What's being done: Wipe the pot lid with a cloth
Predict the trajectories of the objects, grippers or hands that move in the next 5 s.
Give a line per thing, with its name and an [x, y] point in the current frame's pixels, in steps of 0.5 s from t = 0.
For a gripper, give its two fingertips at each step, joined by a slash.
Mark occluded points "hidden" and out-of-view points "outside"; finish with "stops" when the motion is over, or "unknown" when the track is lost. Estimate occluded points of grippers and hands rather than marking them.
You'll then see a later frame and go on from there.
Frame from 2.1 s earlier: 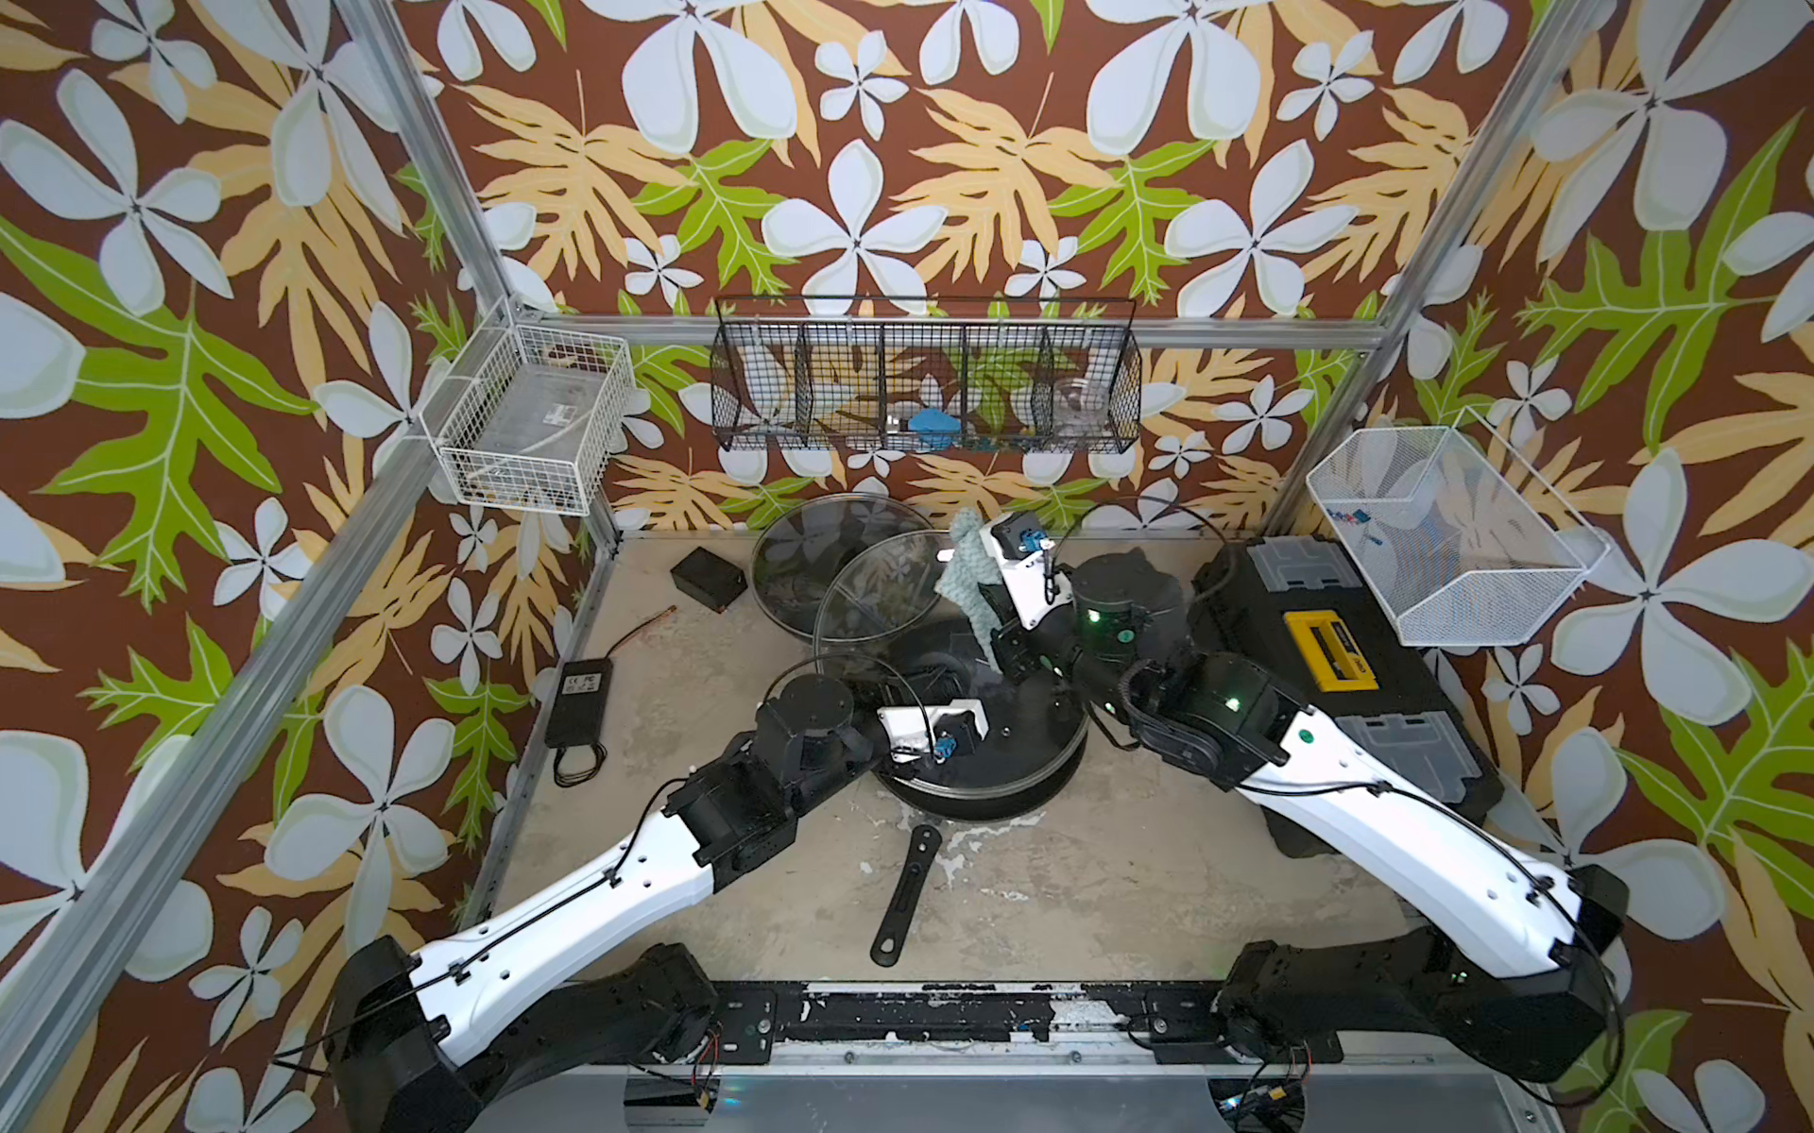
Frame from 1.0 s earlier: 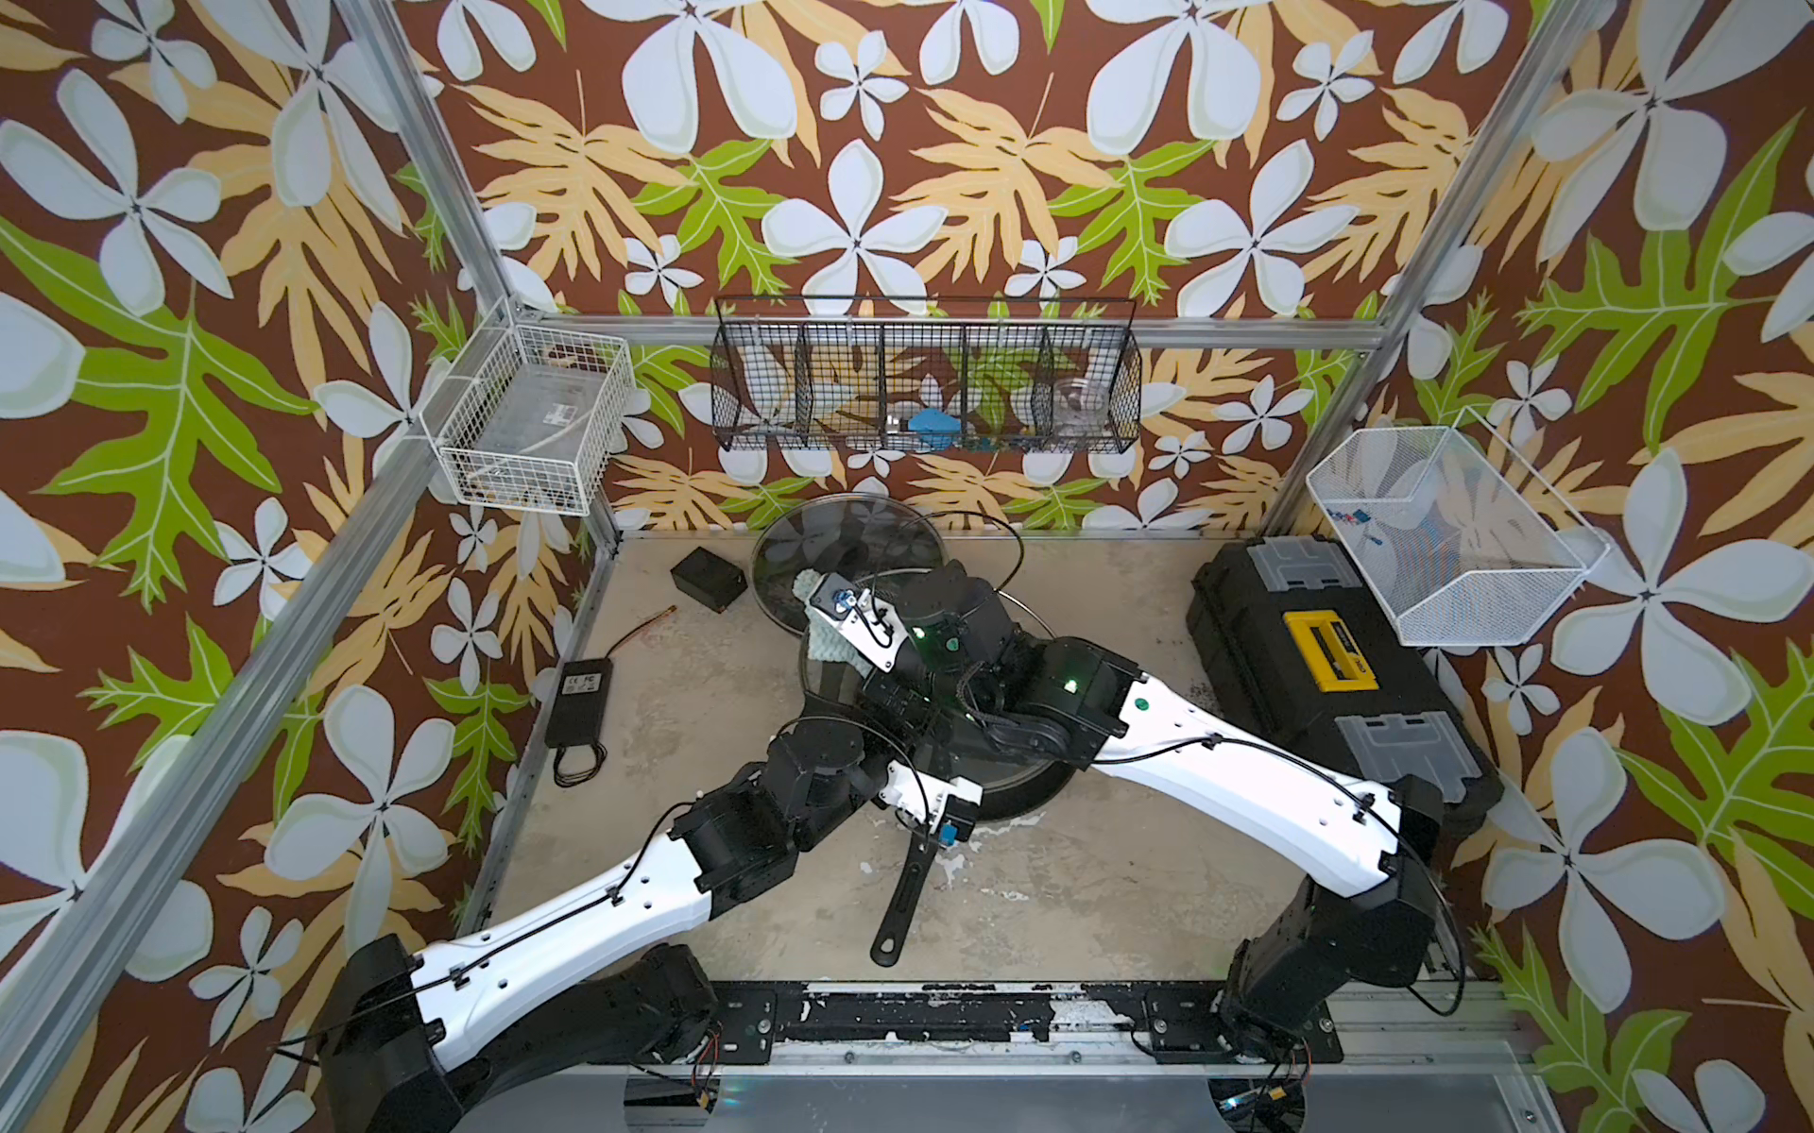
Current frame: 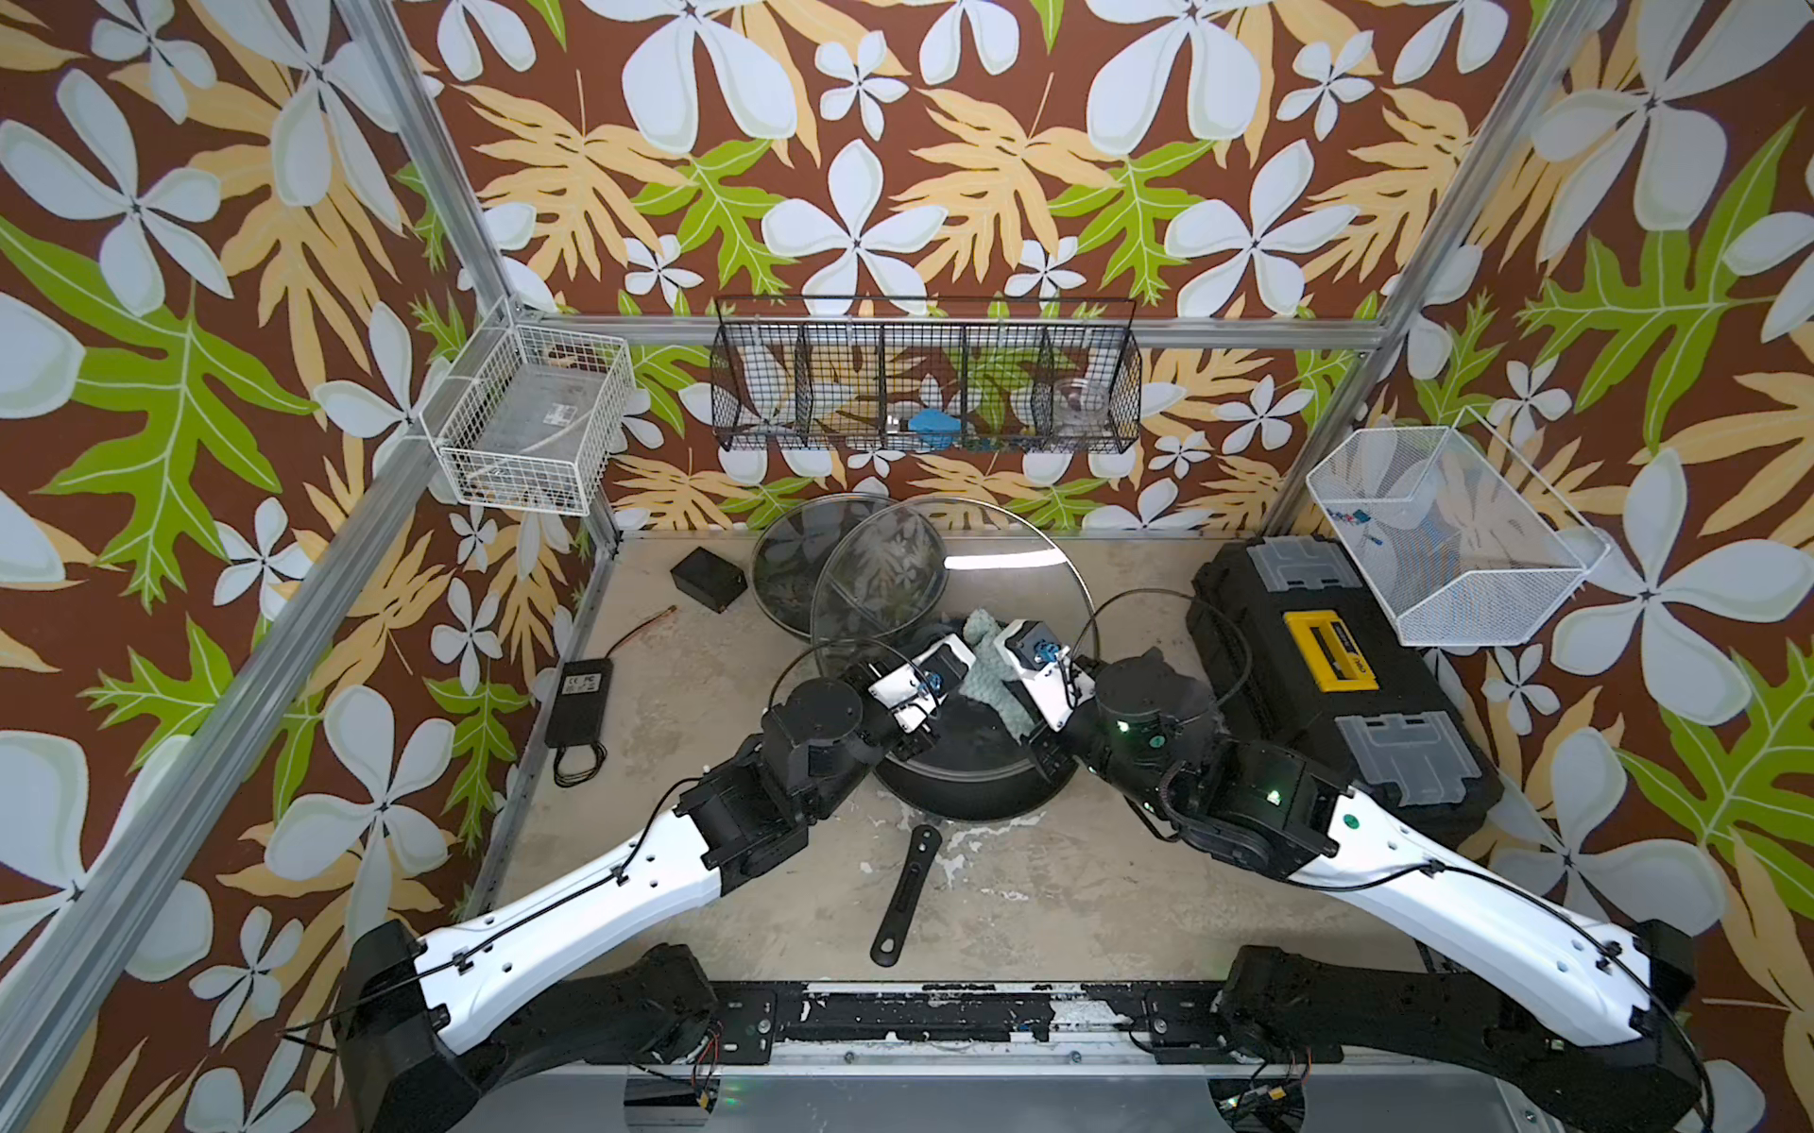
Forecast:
glass pot lid: [955, 634] [958, 598] [961, 629] [969, 714] [969, 719] [975, 699] [977, 680] [974, 662] [972, 643] [973, 653] [974, 664]
light green cloth: [995, 671] [975, 722] [1001, 654] [927, 598] [901, 595] [1000, 643] [1031, 652] [1016, 633] [1001, 615] [1009, 620] [1018, 626]
robot's left gripper: [931, 639]/[952, 662] [925, 611]/[953, 623] [941, 640]/[963, 664] [961, 716]/[958, 739] [962, 718]/[955, 737] [957, 696]/[967, 725] [933, 630]/[958, 648] [938, 613]/[966, 629] [961, 655]/[978, 683] [971, 726]/[970, 751] [970, 721]/[969, 746]
robot's right gripper: [1006, 677]/[1009, 675] [954, 714]/[956, 712] [1006, 653]/[1008, 651] [942, 605]/[944, 603] [922, 605]/[924, 603] [1050, 623]/[1052, 621] [1008, 704]/[1010, 702] [1002, 696]/[1004, 694] [1012, 617]/[1014, 615] [922, 611]/[924, 609] [952, 603]/[954, 601]

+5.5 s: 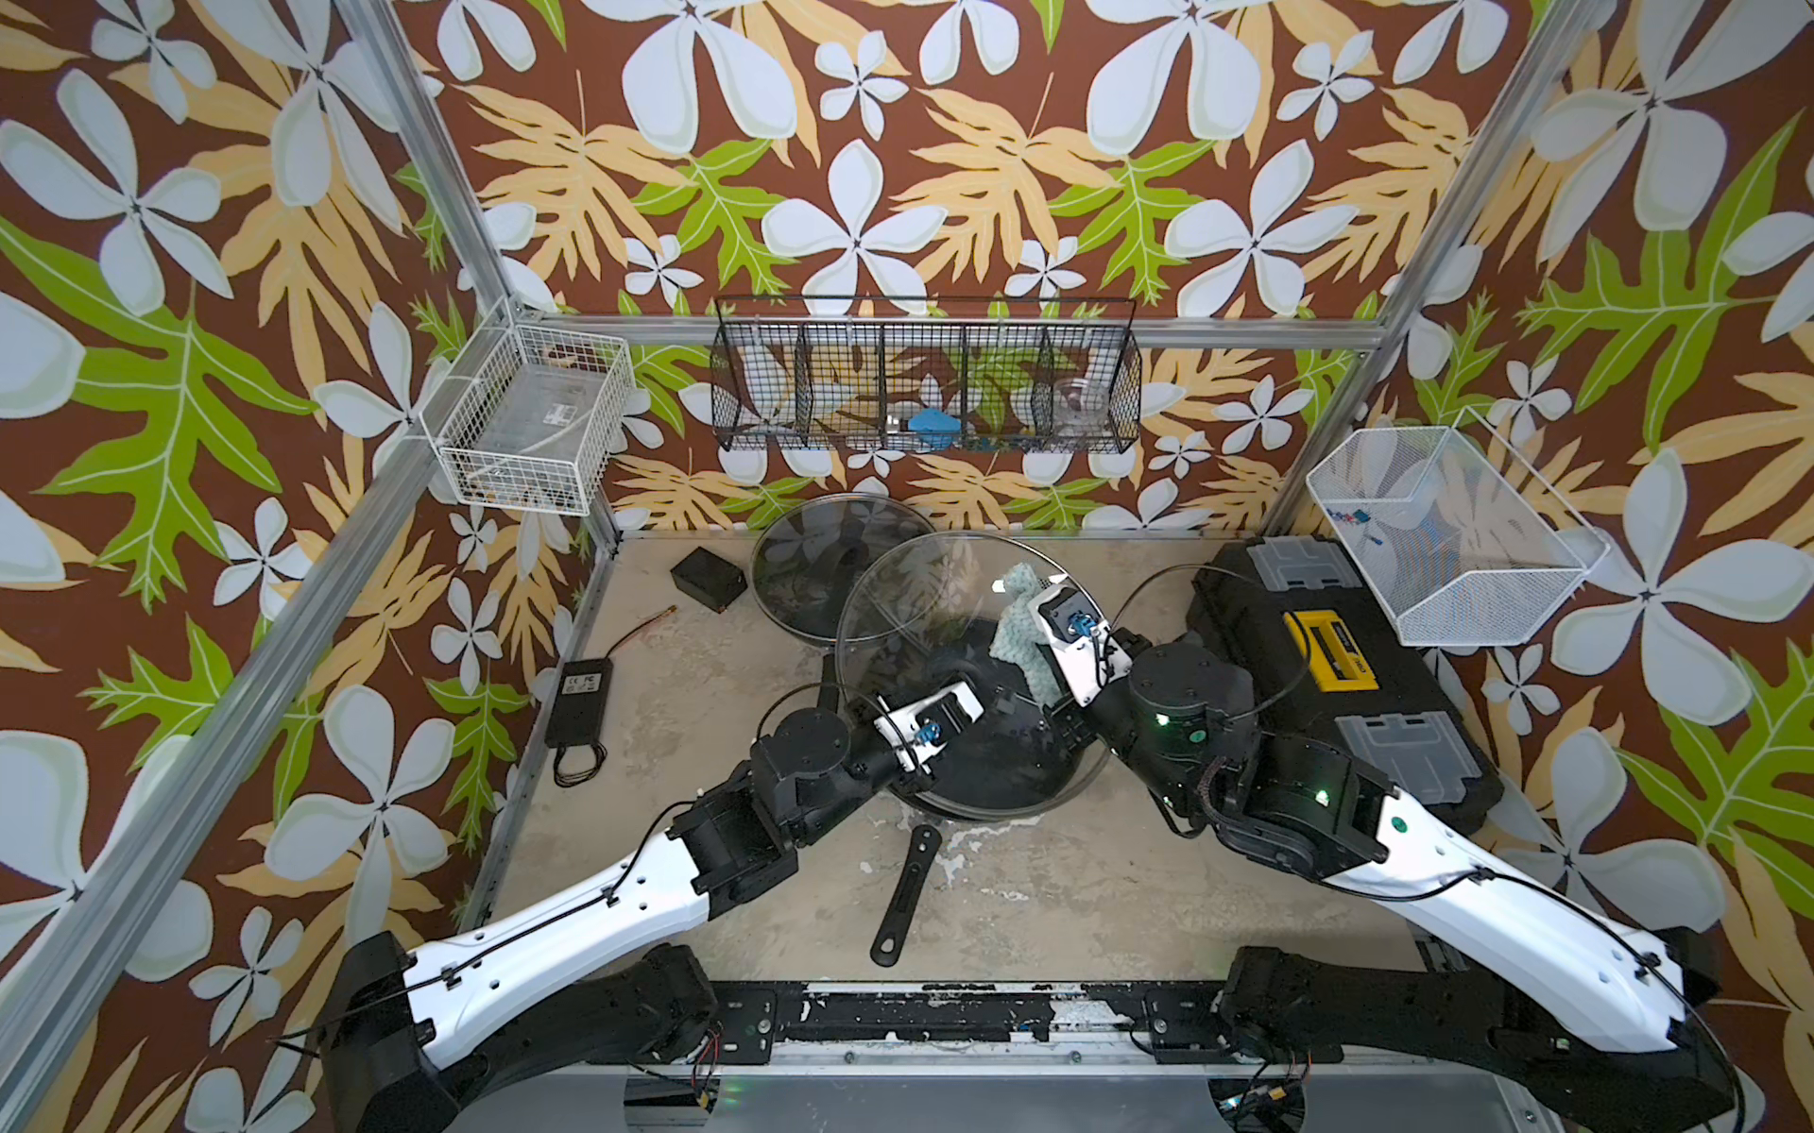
glass pot lid: [975, 674] [966, 608] [972, 648] [984, 708] [984, 697] [984, 664] [975, 680] [969, 705] stops
light green cloth: [1026, 632] [986, 686] [989, 639] [932, 623] [1047, 605] [1141, 659] [1162, 708] stops
robot's left gripper: [951, 673]/[969, 700] [927, 612]/[956, 624] [957, 658]/[976, 684] [979, 712]/[982, 739] [974, 702]/[980, 731] [978, 643]/[992, 670] [966, 643]/[984, 662] [972, 666]/[990, 682] [968, 685]/[986, 700] stops
robot's right gripper: [1039, 639]/[1041, 637] [980, 697]/[982, 695] [1019, 644]/[1022, 642] [937, 630]/[938, 628] [1053, 600]/[1056, 599] [1144, 658]/[1147, 656] [1160, 706]/[1163, 705] stops

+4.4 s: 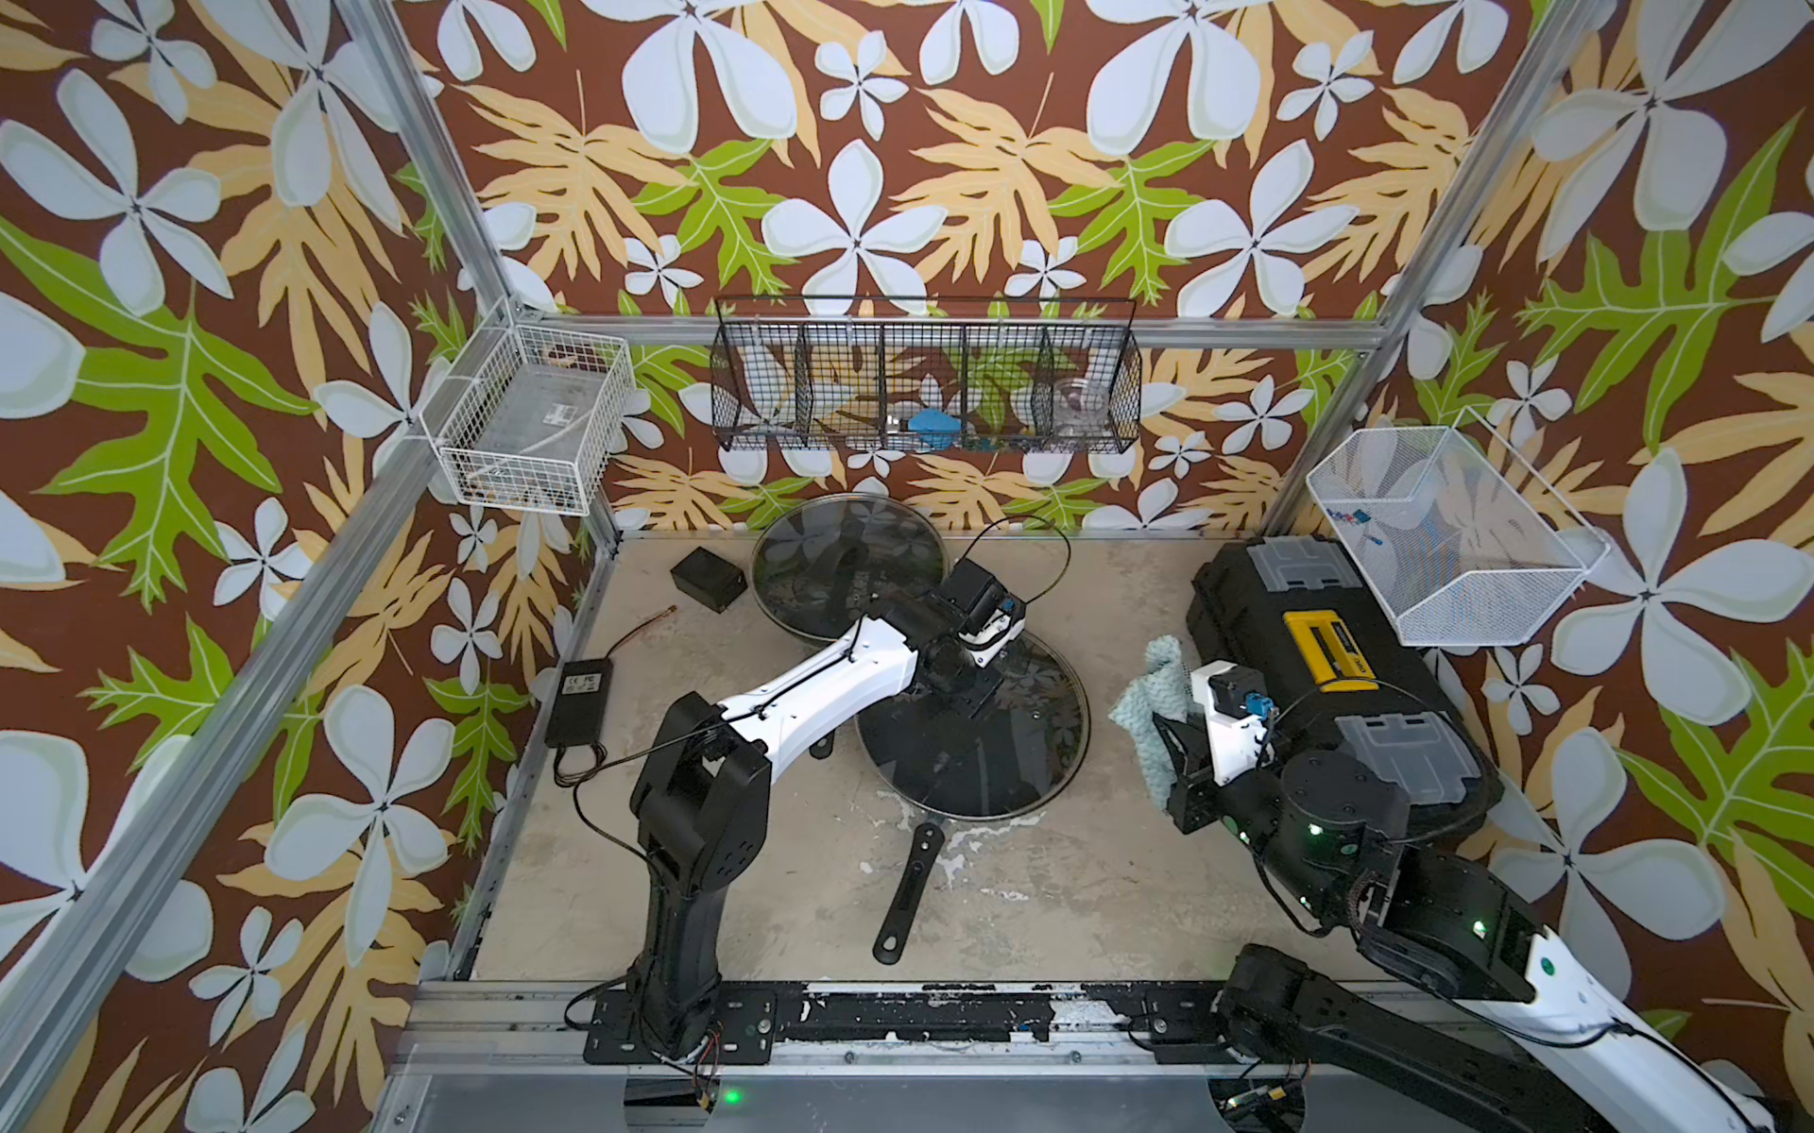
glass pot lid: [848, 564] [848, 564] [848, 564] [848, 564] [848, 564] [848, 564] [844, 568] [825, 585] [811, 595] stops
light green cloth: [1154, 714] [1151, 716] [1151, 717] [1148, 717] [1120, 708] [1120, 707] [1118, 706] [1110, 707] [1103, 704] stops
black frying pan: [845, 586] [845, 586] [845, 586] [845, 586] [845, 586] [845, 586] [840, 590] [819, 606] [807, 617] stops
robot's left gripper: [970, 687]/[988, 702] [976, 685]/[994, 699] [973, 684]/[992, 700] [961, 635]/[1014, 673] [822, 640]/[883, 650] [810, 692]/[854, 694] [813, 706]/[833, 707] [783, 737]/[805, 738] [773, 748]/[799, 749] [755, 708]/[823, 710] [757, 629]/[832, 634]
robot's right gripper: [1153, 714]/[1156, 713] [1152, 714]/[1155, 713] [1150, 716]/[1152, 715] [1148, 715]/[1151, 714] [1122, 708]/[1125, 707] [1118, 703]/[1121, 701] [1122, 704]/[1124, 703] [1112, 706]/[1114, 705] [1103, 706]/[1106, 704] stops

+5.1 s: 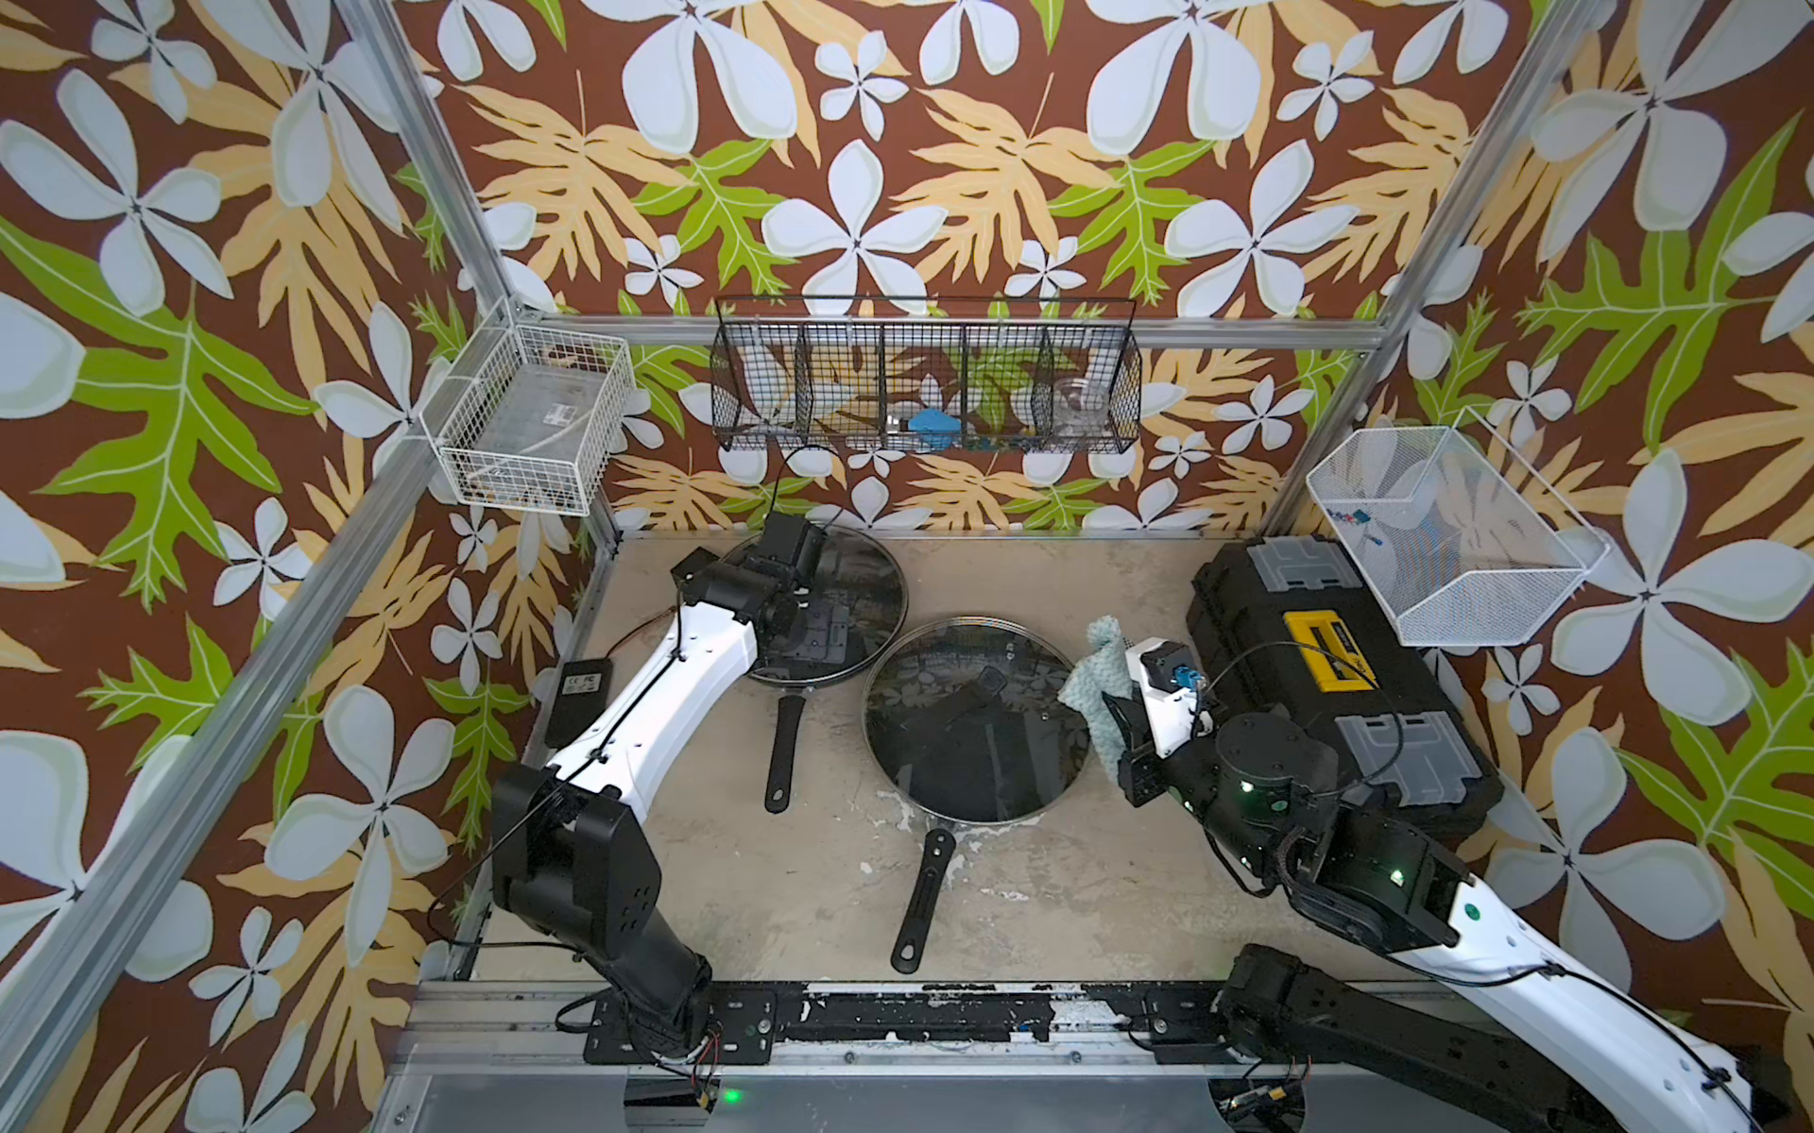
glass pot lid: [802, 600] [802, 600] [802, 600] [802, 600] [790, 615] [778, 630] stops
light green cloth: [1097, 694] [1094, 694] [1097, 694] [1100, 694] [1094, 694] [1089, 694] [1076, 687] stops
black frying pan: [799, 623] [799, 623] [799, 623] [799, 623] [789, 638] [778, 652] stops
robot's left gripper: [758, 637]/[833, 642] [746, 724]/[808, 725] [770, 726]/[811, 724] [781, 724]/[804, 722] [765, 764]/[789, 760] [739, 756]/[809, 740] [730, 690]/[809, 676] [751, 596]/[814, 598] [750, 603]/[787, 601] [760, 616]/[791, 615] [767, 616]/[789, 616]
robot's right gripper: [1105, 693]/[1107, 692] [1101, 693]/[1103, 692] [1105, 692]/[1107, 690] [1107, 693]/[1110, 691] [1099, 698]/[1102, 696] [1098, 695]/[1100, 694] [1082, 684]/[1084, 682] [1066, 681]/[1068, 679] [1075, 676]/[1077, 675] stops

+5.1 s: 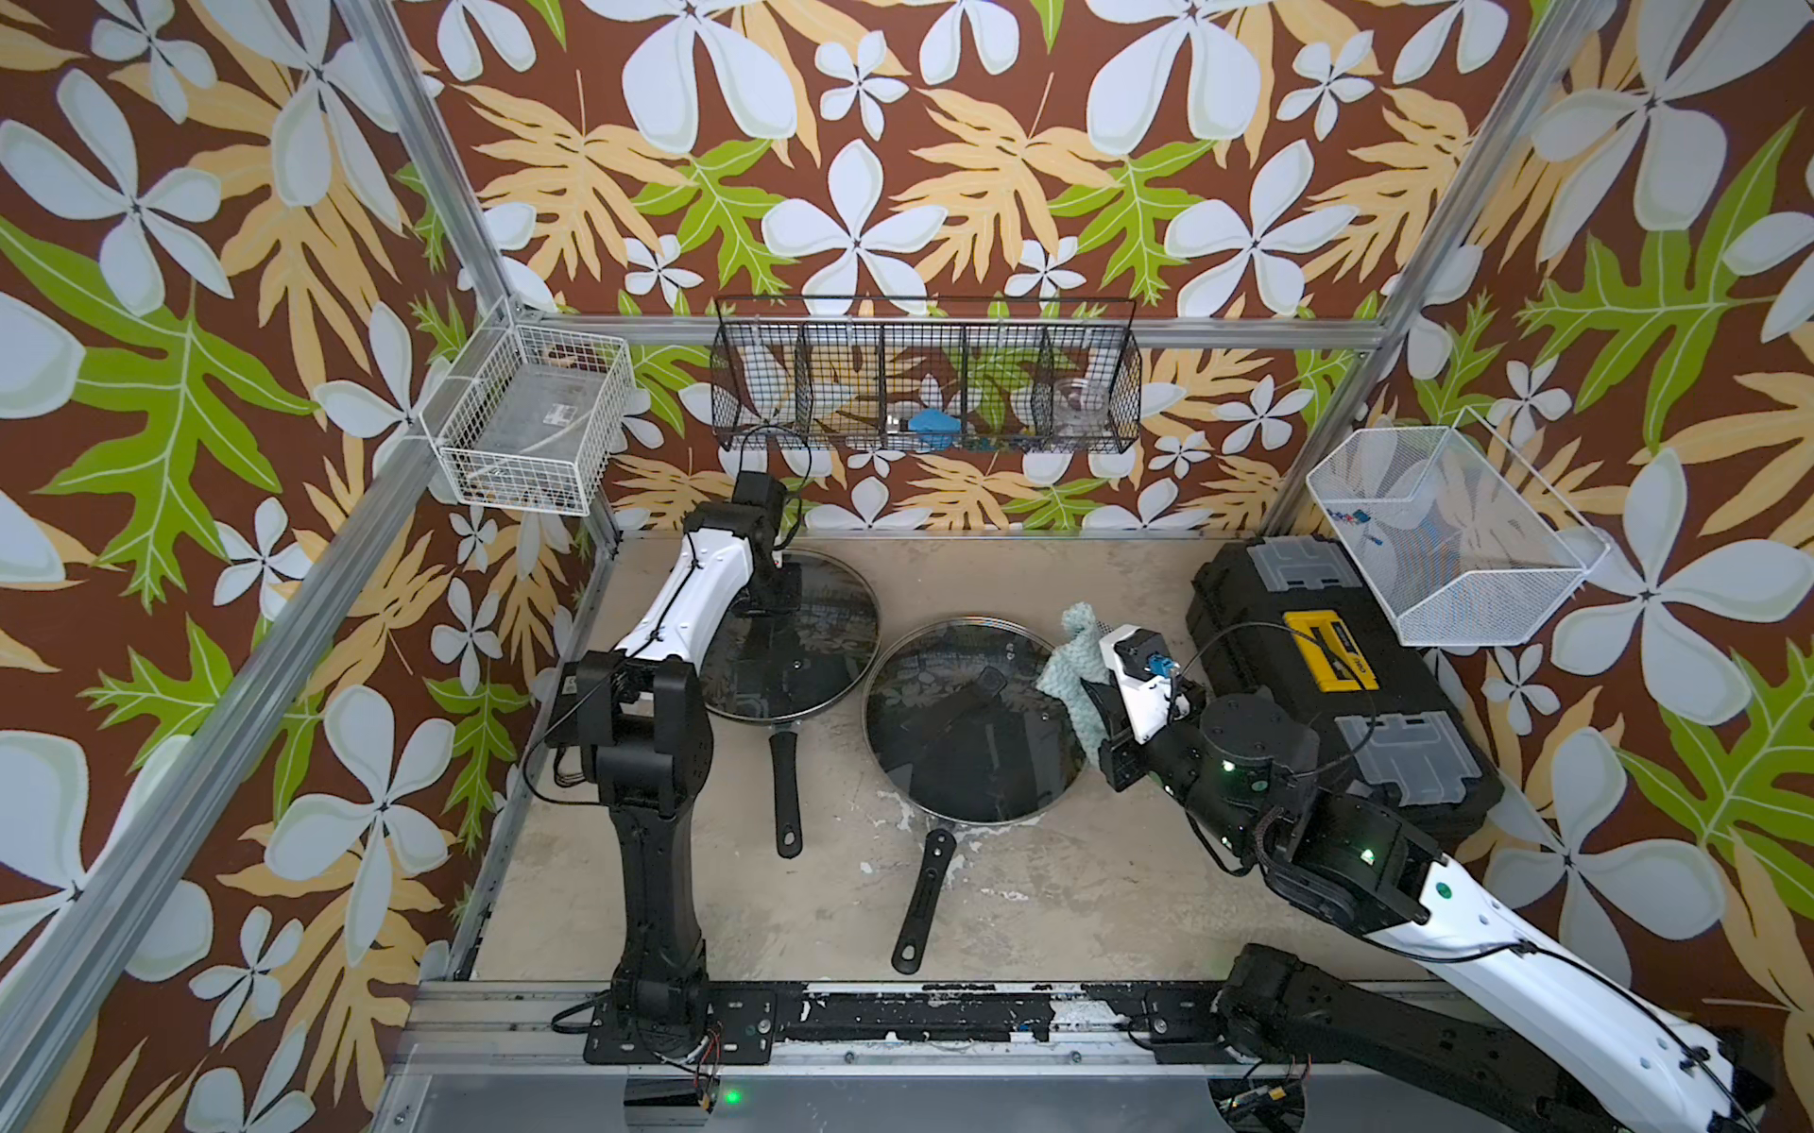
glass pot lid: [774, 634] [779, 626] [774, 617] [859, 603] [914, 598] [945, 615] [962, 630] [961, 629] [964, 620] stops
light green cloth: [1077, 680] [1077, 680] [1075, 679] [1079, 670] [1048, 650] [1023, 616] [1021, 562] [1015, 558] [1003, 583] [1020, 499] [986, 612]
robot's left gripper: [767, 616]/[790, 616] [767, 604]/[790, 603] [755, 601]/[779, 598] [814, 590]/[834, 584] [880, 591]/[885, 583] [923, 600]/[923, 591] [940, 620]/[939, 611] [941, 617]/[937, 610] [943, 610]/[939, 602] stops
robot's right gripper: [1083, 678]/[1086, 677] [1083, 680]/[1086, 678] [1081, 679]/[1084, 677] [1084, 668]/[1086, 667] [1037, 648]/[1039, 646] [999, 628]/[999, 625] [994, 559]/[996, 557] [982, 557]/[983, 555] [972, 580]/[974, 578] [999, 495]/[1001, 494] [968, 615]/[969, 613]

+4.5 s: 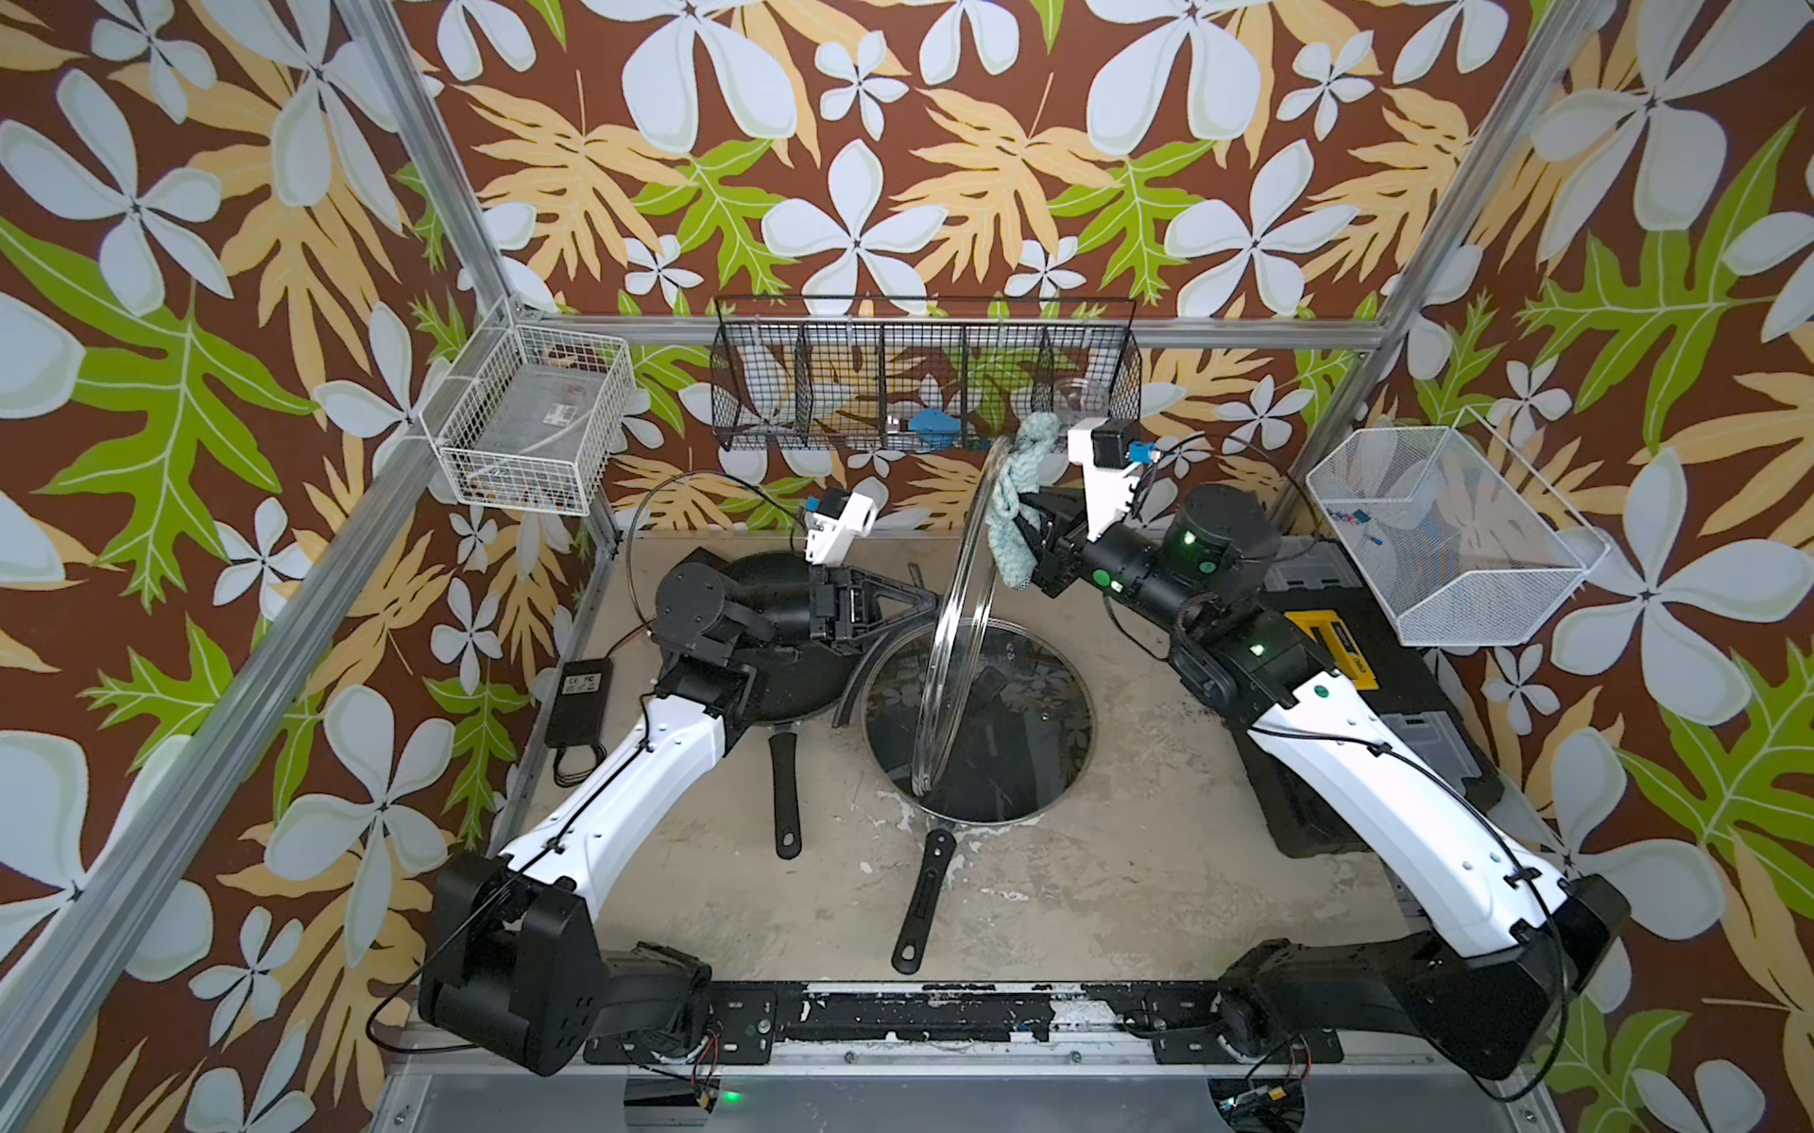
light green cloth: [1020, 499] [986, 612] [977, 618] [1014, 505] [1001, 542] [966, 675] [983, 660] [984, 631] [979, 608] [1007, 521] [1019, 555]
robot's right gripper: [999, 495]/[1001, 494] [968, 615]/[969, 613] [938, 655]/[939, 652] [992, 499]/[994, 497] [988, 522]/[989, 520] [930, 691]/[931, 688] [963, 674]/[965, 672] [998, 517]/[1000, 516] [919, 635]/[921, 631] [986, 508]/[989, 506] [1008, 552]/[1010, 551]

